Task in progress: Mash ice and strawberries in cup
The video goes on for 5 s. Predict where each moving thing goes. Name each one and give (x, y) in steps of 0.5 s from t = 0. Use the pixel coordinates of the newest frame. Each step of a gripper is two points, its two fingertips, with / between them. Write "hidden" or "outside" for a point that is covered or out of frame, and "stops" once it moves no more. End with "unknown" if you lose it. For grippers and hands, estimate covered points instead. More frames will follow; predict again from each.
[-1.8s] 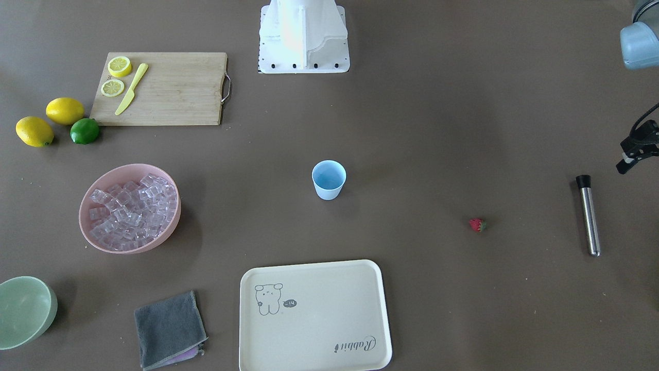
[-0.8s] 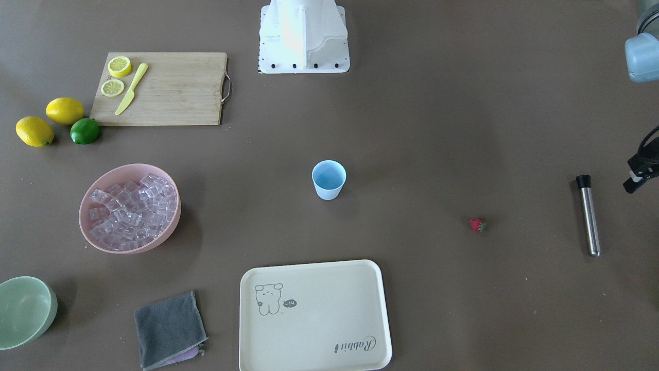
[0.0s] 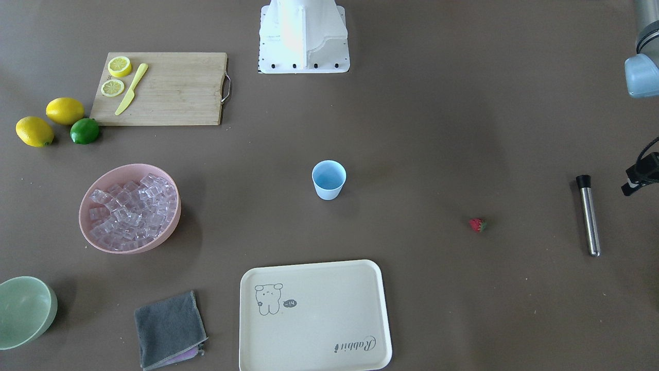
robot's left gripper: outside/(626, 192) outside/(627, 191) outside/(626, 191) outside/(625, 196) outside/(622, 205) outside/(620, 210) stops
robot's right gripper: outside outside (101, 195)/(51, 205) (158, 192)/(114, 201) (165, 194)/(134, 200) (166, 198)/(137, 204) (169, 195)/(140, 201) (167, 193)/(140, 199) (167, 194)/(144, 199) (170, 192)/(148, 197) (170, 192)/(152, 196)

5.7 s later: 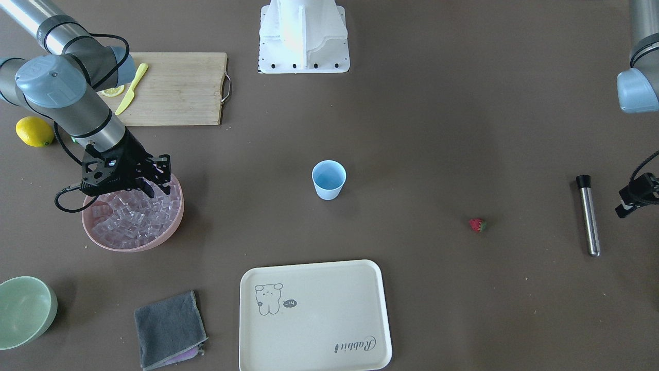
clear ice cube: (159, 191) (157, 190) (156, 190) (194, 187) (262, 184) (331, 180) (337, 175) (330, 171) (326, 168) hidden hidden
robot's left gripper: outside/(620, 214) outside/(620, 215) outside/(619, 215) (653, 221)/(609, 217) (643, 224)/(599, 220) (636, 227)/(593, 223) stops
robot's right gripper: (169, 192)/(155, 196) (168, 192)/(154, 195) (153, 191)/(139, 195) (213, 187)/(197, 190) (329, 180)/(313, 182) (354, 184)/(339, 186) (337, 178)/(323, 181) (337, 173)/(323, 176) (337, 175)/(323, 178) (341, 174)/(322, 178) (352, 172)/(313, 181)

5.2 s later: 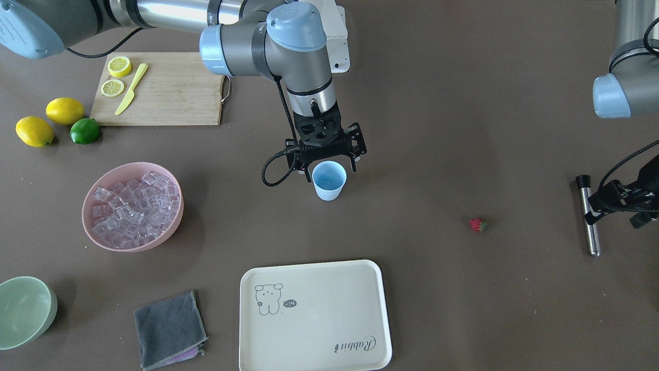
robot's left gripper: (631, 224)/(589, 220) (624, 223)/(582, 220) (610, 226)/(568, 224) (608, 226)/(567, 224) stops
robot's right gripper: (349, 174)/(306, 184) (232, 189)/(186, 205) (102, 199)/(54, 220) (122, 202)/(81, 218) (131, 206)/(100, 218) (133, 206)/(102, 217) (134, 205)/(104, 215) (135, 202)/(105, 213) (137, 201)/(108, 211) (134, 198)/(108, 207) (133, 197)/(109, 205)

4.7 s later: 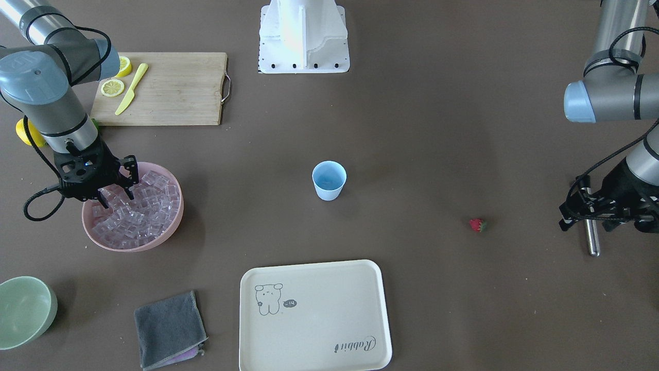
clear ice cube: (117, 191) (118, 193) (118, 194) (117, 196) (115, 198) (140, 195) (205, 186) (281, 167) (335, 153) (335, 160) (333, 167)
robot's right gripper: (132, 198)/(109, 206) (133, 197)/(110, 205) (134, 198)/(112, 206) (131, 200)/(116, 205) (128, 201)/(116, 205) (119, 201)/(106, 205) (174, 195)/(160, 199) (302, 163)/(289, 165) (346, 151)/(333, 152) (344, 161)/(332, 163) (340, 170)/(328, 171)

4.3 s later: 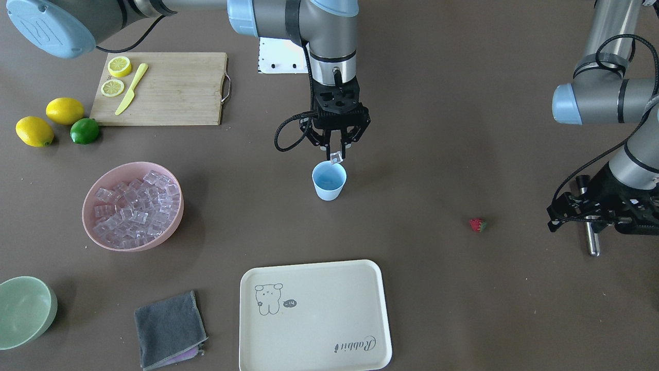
clear ice cube: (336, 158) (334, 165) (331, 174) (327, 183) stops
robot's left gripper: (592, 230)/(552, 228) (592, 230)/(552, 228) (592, 229)/(552, 227) (592, 229)/(552, 227) (594, 231)/(553, 229) (594, 231)/(554, 230) (593, 231)/(553, 231) (594, 233)/(554, 232) (593, 236)/(552, 235) (586, 237)/(545, 236) (581, 238)/(540, 237)
robot's right gripper: (343, 159)/(331, 161) (341, 166)/(330, 167) (340, 173)/(328, 174) (350, 171)/(318, 175) (301, 162)/(261, 175) (201, 161)/(162, 181) (142, 178)/(109, 209) (124, 183)/(92, 212) (124, 188)/(91, 216) (124, 194)/(100, 215) (122, 194)/(100, 212)

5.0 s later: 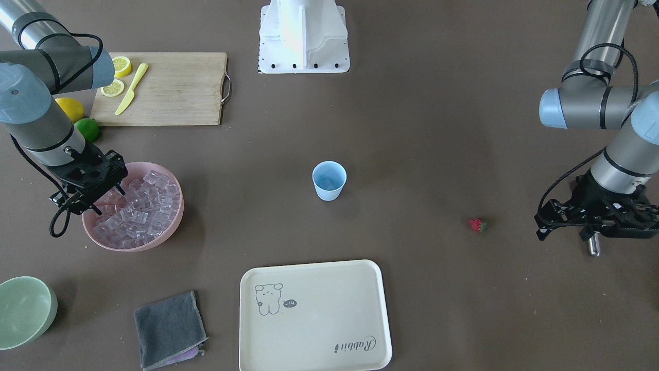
clear ice cube: (106, 196) (106, 196) (106, 196) (106, 196) (106, 196) (105, 196) (105, 197) (108, 197) (117, 192) (161, 181) (244, 167)
robot's left gripper: (581, 238)/(540, 237) (580, 239)/(540, 238) (579, 240)/(539, 239) (579, 241)/(539, 239) (573, 242)/(533, 241) (572, 244)/(531, 243) (571, 244)/(531, 243) (569, 244)/(529, 243) (568, 244)/(528, 243) (563, 247)/(523, 245) (553, 244)/(513, 242)
robot's right gripper: (122, 194)/(100, 212) (119, 192)/(96, 211) (124, 188)/(99, 209) (127, 188)/(100, 210) (128, 185)/(101, 210) (122, 184)/(96, 208) (118, 188)/(97, 207) (114, 194)/(104, 203) (114, 190)/(104, 198) (160, 183)/(149, 190) (275, 167)/(263, 173)

